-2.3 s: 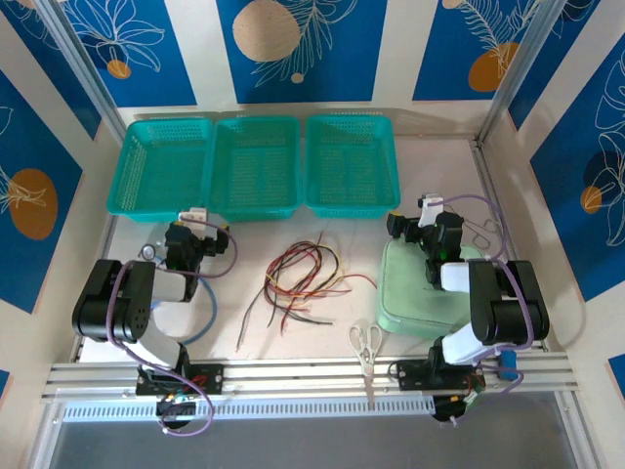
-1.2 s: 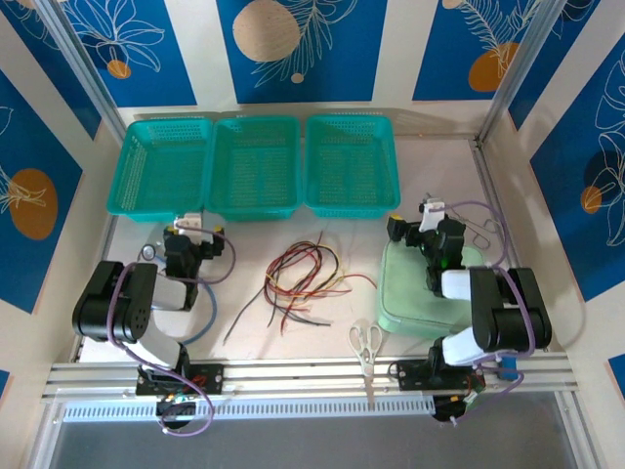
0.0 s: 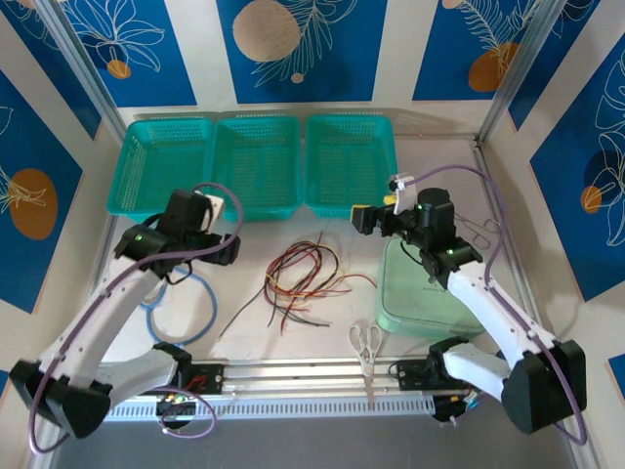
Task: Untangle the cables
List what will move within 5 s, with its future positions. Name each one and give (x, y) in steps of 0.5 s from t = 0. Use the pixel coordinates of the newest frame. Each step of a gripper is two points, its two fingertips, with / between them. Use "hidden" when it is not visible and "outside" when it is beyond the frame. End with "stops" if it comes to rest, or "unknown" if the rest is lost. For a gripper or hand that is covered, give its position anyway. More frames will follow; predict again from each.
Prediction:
black cable: (290, 282) (290, 282) (290, 282) (291, 282) (294, 279) (305, 262) (312, 250) (312, 245) (322, 206) (329, 161) (298, 154)
black cable: (308, 278) (308, 278) (308, 278) (307, 278) (307, 277) (312, 267) (316, 259) (318, 255) (332, 220) (346, 177) (337, 161)
robot's left gripper: (194, 235)/(230, 244) (212, 301)/(239, 299) (221, 316)/(239, 312) (227, 321)/(233, 320) (240, 315)/(240, 315) (260, 273)/(260, 273) (277, 242)/(278, 242) (279, 238)/(280, 238) (287, 202)/(287, 203) (281, 141)/(281, 141) (237, 127)/(237, 127)
robot's right gripper: (356, 208)/(385, 200) (342, 207)/(370, 199) (341, 204)/(368, 197) (342, 206)/(368, 200) (338, 218)/(364, 211) (330, 232)/(355, 230) (307, 246)/(325, 242) (294, 247)/(304, 246) (310, 222)/(310, 222) (340, 155)/(340, 155) (362, 140)/(362, 140)

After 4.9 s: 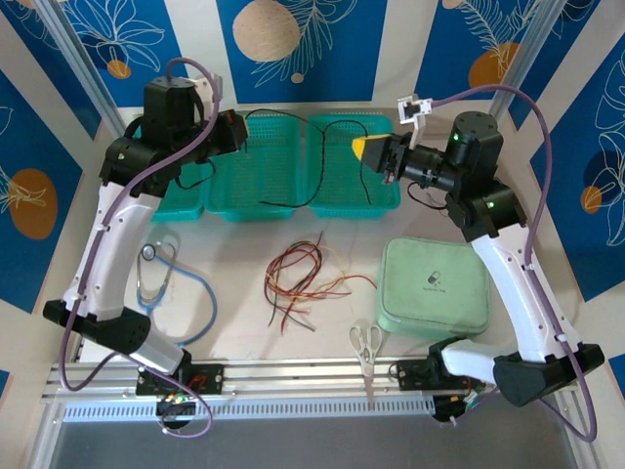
black cable: (297, 156) (305, 140) (415, 132) (369, 162) (342, 174) (344, 178) (345, 185) (338, 192) (336, 197) (329, 203) (322, 202)
black cable: (332, 163) (371, 147) (424, 149) (388, 176) (352, 172) (352, 177) (350, 183) (341, 184) (337, 178) (337, 180) (340, 184)
robot's left gripper: (243, 126)/(243, 126) (203, 138)/(203, 138) (205, 144)/(206, 143) (286, 163)/(304, 167) (326, 194)/(342, 197) (315, 168)/(330, 169) (296, 143)/(311, 141) (303, 153)/(318, 150) (334, 187)/(347, 182) (340, 203)/(351, 198) (346, 208)/(347, 208)
robot's right gripper: (356, 142)/(356, 142) (401, 129)/(401, 129) (424, 123)/(424, 123) (394, 134)/(394, 134) (350, 154)/(350, 154) (349, 158)/(349, 158) (342, 177)/(342, 177) (344, 180)/(344, 180) (337, 171)/(337, 170) (335, 167)/(335, 167) (334, 172)/(334, 172)

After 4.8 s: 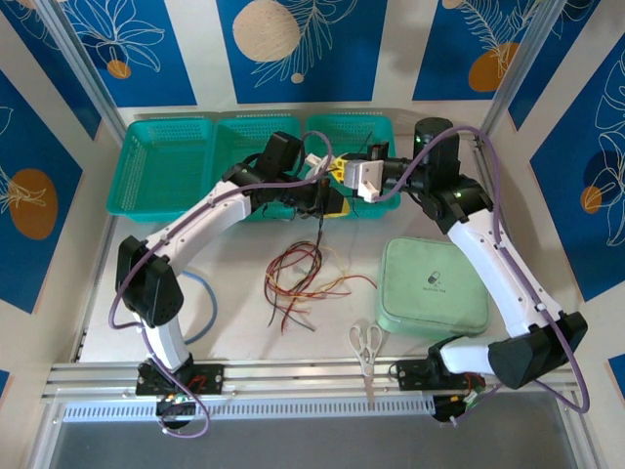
black cable: (325, 207) (317, 195) (299, 179) (256, 166) (205, 166) (221, 159) (232, 167) (242, 175) (262, 171) (296, 148) (327, 137)
black cable: (337, 181) (344, 189) (352, 186) (373, 164) (455, 129) (369, 96) (359, 124) (350, 151) (345, 168) stops
robot's left gripper: (348, 213)/(348, 213) (328, 185)/(329, 185) (276, 138)/(277, 137) (220, 123)/(221, 123) (201, 123)/(201, 123) (205, 106)/(206, 106) (206, 112)/(207, 111) (222, 124)/(223, 123) (262, 119)/(263, 118) (301, 75)/(302, 74) (329, 76)/(330, 76)
robot's right gripper: (332, 166)/(332, 166) (356, 178)/(356, 178) (397, 176)/(397, 175) (448, 154)/(449, 154) (458, 127)/(459, 127) (417, 68)/(417, 67) (362, 91)/(362, 91) (354, 158)/(354, 158) (347, 168)/(363, 173) (367, 125)/(397, 135) (381, 163)/(409, 175)

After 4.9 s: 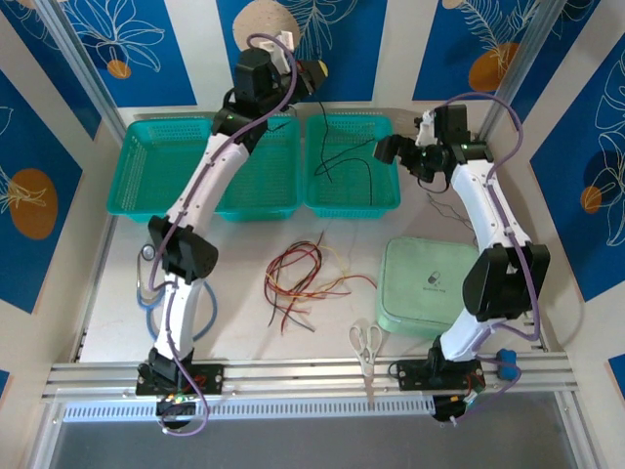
black cable: (322, 130) (346, 166) (347, 181) stops
yellow cable: (303, 284) (303, 284) (303, 284) (303, 284) (303, 284) (303, 284) (303, 284) (303, 284) (303, 279) (308, 267) (311, 254)
red cable: (317, 287) (317, 287) (317, 287) (317, 287) (317, 287) (317, 287) (317, 287) (317, 287) (313, 284) (314, 271) (317, 261)
black cable: (292, 282) (292, 282) (292, 282) (292, 282) (292, 282) (292, 282) (292, 282) (292, 282) (287, 278) (285, 276) (285, 271)
robot's left gripper: (325, 69)/(326, 69) (357, 128)/(358, 128) (349, 184)/(355, 181) (340, 157)/(361, 151) (324, 141)/(349, 137) (271, 224)/(297, 221) (253, 265)/(276, 261) (251, 270)/(273, 266) (252, 269)/(275, 264) (255, 271)/(277, 266) (256, 255)/(280, 250)
robot's right gripper: (380, 154)/(408, 167) (389, 183)/(416, 197) (388, 191)/(415, 205) (390, 189)/(416, 204) (382, 195)/(404, 208) (344, 232)/(362, 237) (333, 259)/(346, 258) (335, 259)/(343, 257) (336, 258)/(336, 258) (340, 235)/(340, 235) (345, 215)/(345, 215)

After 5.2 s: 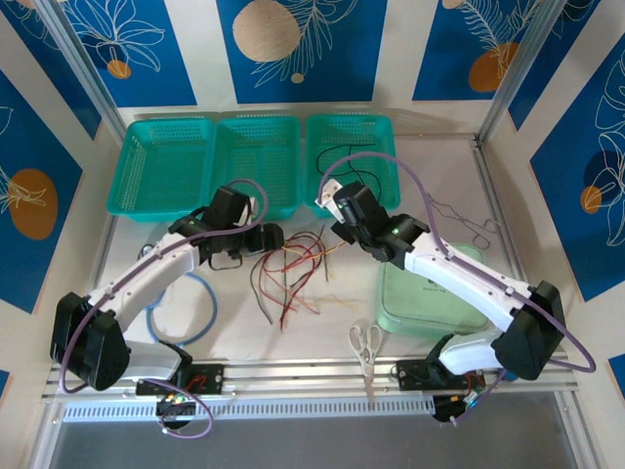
yellow cable: (312, 249) (314, 225) (315, 201) (313, 174) (314, 164) (298, 186) (289, 194) (289, 192) (289, 192) (289, 192) (291, 187)
red cable: (317, 257) (317, 238) (315, 218) (309, 195) (304, 181) (297, 195) (292, 200) (292, 198) (293, 198) (294, 197) (299, 189)
yellow cable: (315, 286) (322, 293) (327, 298) stops
robot's left gripper: (255, 247)/(279, 241) (250, 222)/(274, 216) (242, 210)/(266, 203) (219, 187)/(242, 178) (229, 161)/(247, 154) (233, 135)/(244, 129) (292, 148)/(301, 144) (294, 157)/(301, 153) (298, 155)/(299, 154) (297, 154)/(297, 154) (293, 145)/(294, 145)
robot's right gripper: (349, 207)/(349, 207) (354, 186)/(354, 186) (355, 156)/(355, 155) (352, 125)/(352, 124) (354, 120)/(354, 120) (322, 142)/(322, 142) (308, 154)/(308, 154) (310, 147)/(310, 147) (307, 152)/(307, 152) (302, 168)/(312, 144) (368, 143)/(398, 126)

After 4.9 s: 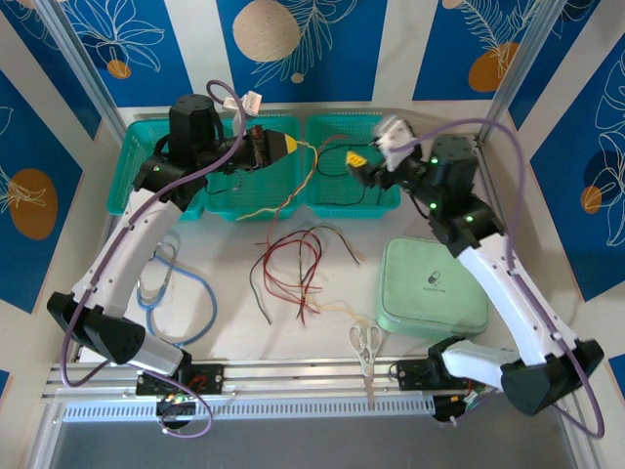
yellow cable: (291, 187) (290, 187) (290, 191) (313, 191) (330, 174) (338, 134) (332, 132) (296, 167) (282, 156) (277, 155) (274, 160)
red cable: (299, 189) (298, 189) (296, 192) (323, 191) (353, 172) (387, 127) (404, 144) (399, 136) (398, 153) (397, 159) (397, 161)
robot's left gripper: (293, 145)/(294, 145) (293, 146)/(294, 145) (294, 150)/(294, 150) (292, 151)/(292, 151) (288, 173)/(288, 173) (267, 166)/(267, 166) (253, 158)/(253, 158) (221, 159)/(221, 159) (226, 142)/(226, 142) (193, 84)/(193, 84) (226, 126)/(227, 126)
robot's right gripper: (351, 153)/(377, 128) (362, 134)/(375, 148) (322, 144)/(329, 158) (321, 147)/(321, 147) (352, 108)/(352, 108) (391, 88)/(391, 88) (414, 98)/(414, 98) (433, 98)/(433, 98) (420, 109)/(420, 110) (416, 120)/(416, 120) (416, 116)/(416, 116)

